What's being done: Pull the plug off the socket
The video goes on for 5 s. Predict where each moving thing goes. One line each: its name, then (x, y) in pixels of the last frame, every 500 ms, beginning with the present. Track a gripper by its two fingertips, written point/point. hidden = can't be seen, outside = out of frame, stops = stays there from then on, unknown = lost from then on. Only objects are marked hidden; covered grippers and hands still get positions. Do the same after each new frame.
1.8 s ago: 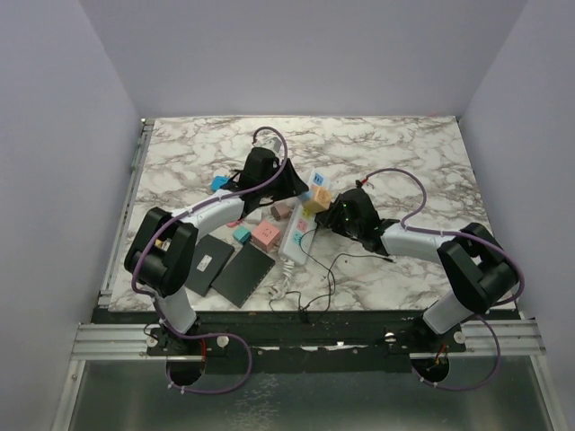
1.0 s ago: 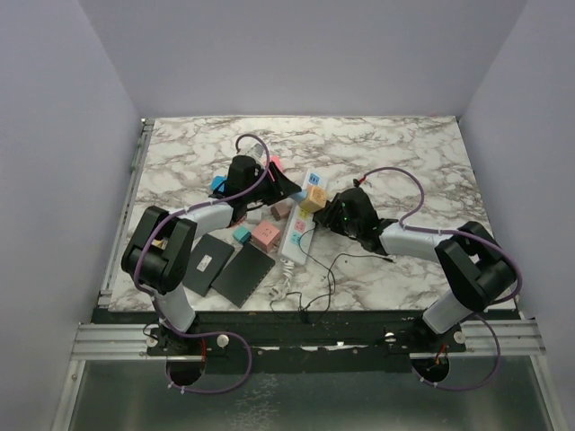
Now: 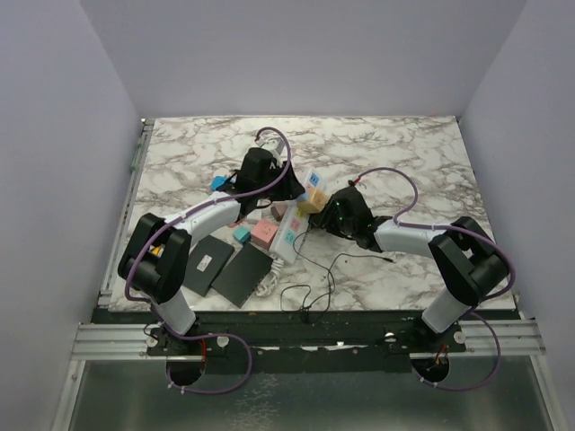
white power strip: (297, 216) (296, 217) (295, 217) (296, 216) (294, 216) (293, 216) (292, 215) (291, 214) stops
tan cube adapter: (312, 201) (308, 200) (307, 199) (310, 200) (309, 200) (306, 200) (305, 199) (305, 198) (298, 195) stops
black plug with thin cord: (318, 219) (316, 217) (315, 217) (316, 218) (315, 217) (315, 217) (315, 216) (315, 216) (317, 213) (331, 219) (357, 214)
light blue plug: (299, 196) (293, 195) (292, 195) (297, 195) (296, 194) (292, 194) (291, 193) (293, 192) (285, 189) stops
robot's left gripper: (291, 190)/(303, 189) (284, 191)/(293, 188) (282, 191)/(291, 188) (288, 188)/(300, 188) (286, 189)/(296, 188) (281, 190)/(290, 187) (281, 190)/(290, 187) (284, 186)/(295, 186) (274, 184)/(284, 182) stops
robot's right gripper: (317, 221)/(326, 225) (315, 219)/(324, 223) (314, 219)/(323, 223) (315, 220)/(324, 225) (315, 220)/(324, 224) (314, 219)/(323, 223) (314, 219)/(323, 223) (315, 219)/(324, 223) (316, 218)/(325, 223) (328, 223)/(337, 227) (353, 219)/(364, 222)

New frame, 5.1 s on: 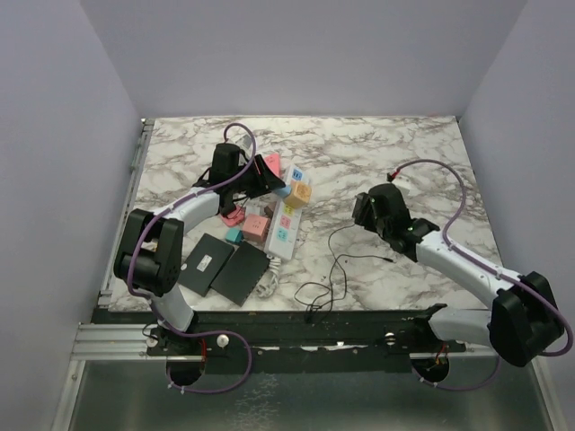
black plug with thin cord: (363, 211) (371, 201) (371, 200) (372, 205) (374, 206) hidden hidden hidden hidden hidden hidden
robot's right gripper: (360, 213)/(371, 217) (377, 200)/(388, 203) (368, 206)/(379, 209) (365, 205)/(386, 210) (361, 193)/(385, 199) (325, 200)/(346, 209) (303, 200)/(320, 213) (299, 199)/(316, 213) (294, 193)/(310, 206) (298, 196)/(309, 206) (298, 197)/(311, 205)

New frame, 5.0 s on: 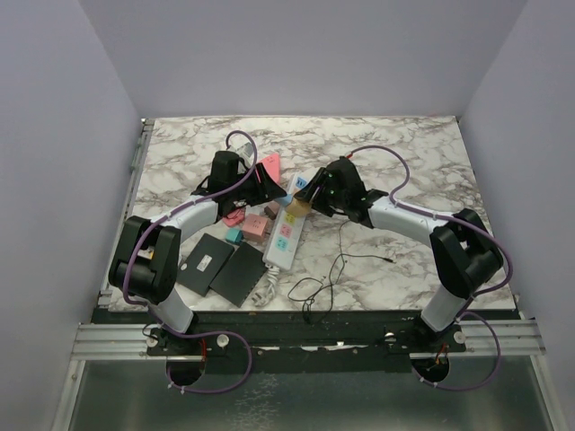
white power strip: (288, 222) (290, 223) (290, 223) (290, 224) (290, 224) (290, 224) (296, 224) (300, 224) stops
tan cube adapter: (299, 204) (300, 205) (300, 205) (300, 205) (300, 205) (300, 205) (306, 205) (310, 207) stops
light blue plug: (284, 199) (285, 201) (284, 201) (284, 200) (281, 196) (277, 196) (266, 184) (265, 189) (265, 197) (266, 200) hidden
robot's left gripper: (277, 196)/(286, 193) (278, 198)/(286, 195) (277, 198)/(285, 194) (277, 198)/(284, 193) (272, 192)/(280, 189) (270, 194)/(278, 191) (253, 184)/(263, 180) (256, 188)/(266, 184) (257, 194)/(267, 190) (253, 194)/(271, 189) (248, 173)/(272, 172)
robot's right gripper: (298, 197)/(311, 205) (300, 197)/(313, 205) (300, 197)/(313, 205) (300, 197)/(313, 205) (300, 197)/(313, 205) (300, 197)/(313, 205) (305, 196)/(318, 204) (309, 198)/(322, 206) stops

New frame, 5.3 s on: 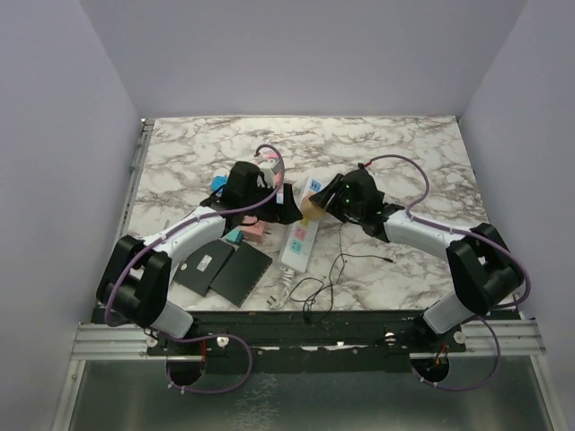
robot's left gripper: (281, 211)/(301, 215) (286, 230)/(304, 231) (291, 236)/(303, 236) (297, 239)/(303, 238) (297, 239)/(303, 238) (297, 239)/(303, 238) (297, 239)/(303, 238) (296, 236)/(303, 235) stops

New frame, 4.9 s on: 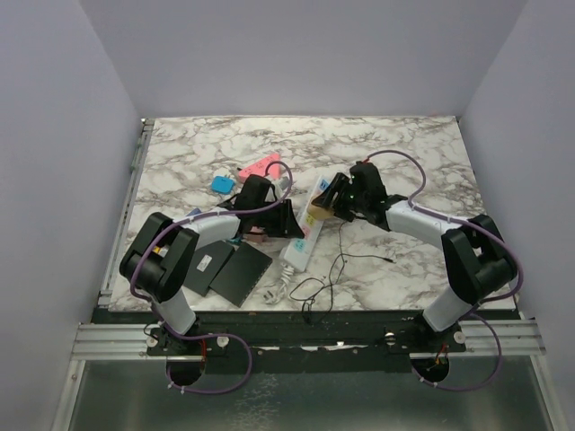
white power strip: (306, 224) (306, 218) (306, 220) (306, 222) (309, 222) (311, 222) (315, 224) (316, 226) (316, 226) (318, 222) (319, 224)
tan cube adapter: (322, 207) (322, 202) (321, 204) (320, 206) (324, 206) (328, 206) (330, 208) (331, 211) (329, 211) (333, 205) (335, 208)
robot's left gripper: (296, 235)/(302, 235) (297, 230)/(303, 230) (297, 230)/(303, 229) (296, 234)/(303, 233) (297, 234)/(304, 234) (303, 234)/(310, 234) (305, 234)/(311, 235) (304, 241)/(311, 241) (304, 241)/(311, 241) (307, 235)/(314, 236) (309, 235)/(315, 235)
robot's right gripper: (317, 203)/(330, 211) (316, 198)/(329, 206) (315, 199)/(328, 207) (313, 203)/(327, 211) (317, 202)/(331, 210) (324, 203)/(337, 211) (326, 204)/(340, 212) (322, 209)/(336, 217) (324, 207)/(339, 215) (329, 202)/(343, 211) (333, 204)/(346, 213)

